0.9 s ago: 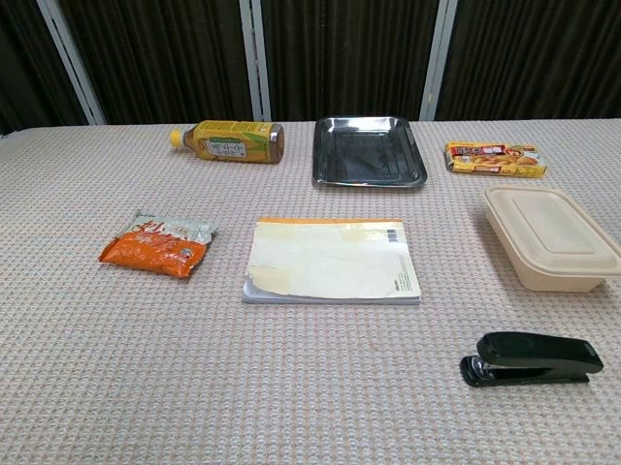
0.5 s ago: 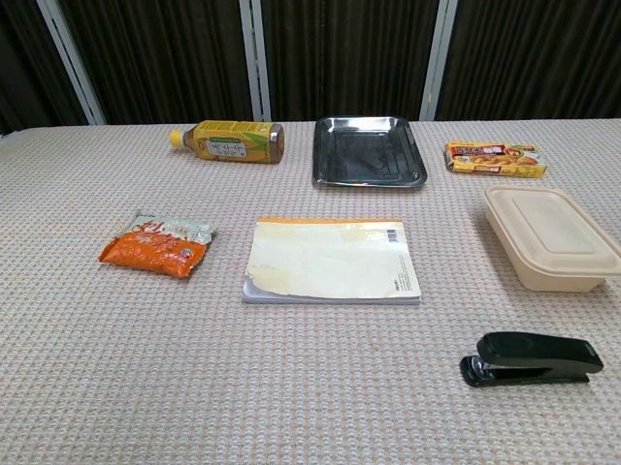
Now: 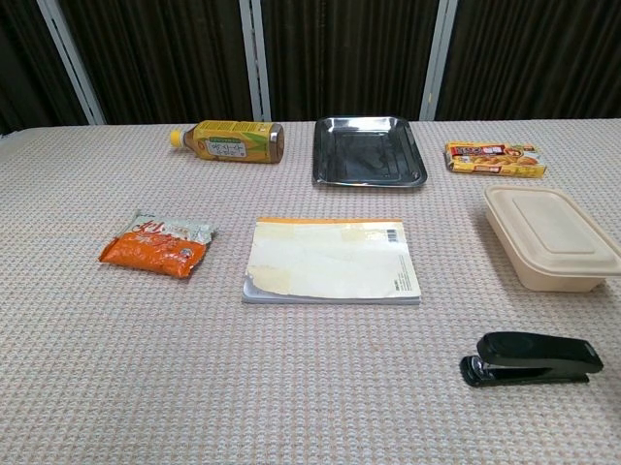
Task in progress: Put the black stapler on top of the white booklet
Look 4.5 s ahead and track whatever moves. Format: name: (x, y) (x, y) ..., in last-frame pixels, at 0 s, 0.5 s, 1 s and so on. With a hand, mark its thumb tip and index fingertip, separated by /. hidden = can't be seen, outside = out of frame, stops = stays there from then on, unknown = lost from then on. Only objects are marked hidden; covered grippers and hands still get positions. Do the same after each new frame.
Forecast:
black stapler: (532, 358) (532, 358) (520, 348) (466, 314) (408, 273) (354, 250) (319, 248) (315, 252) stops
five-fingered robot hand: outside (557, 386)/(533, 333) (533, 369)/(524, 330) (477, 334)/(472, 298) (420, 292)/(413, 256) (366, 267)/(358, 234) (329, 262)/(323, 233) (327, 265)/(299, 211) (384, 240)/(339, 153) (564, 163)/(520, 40)

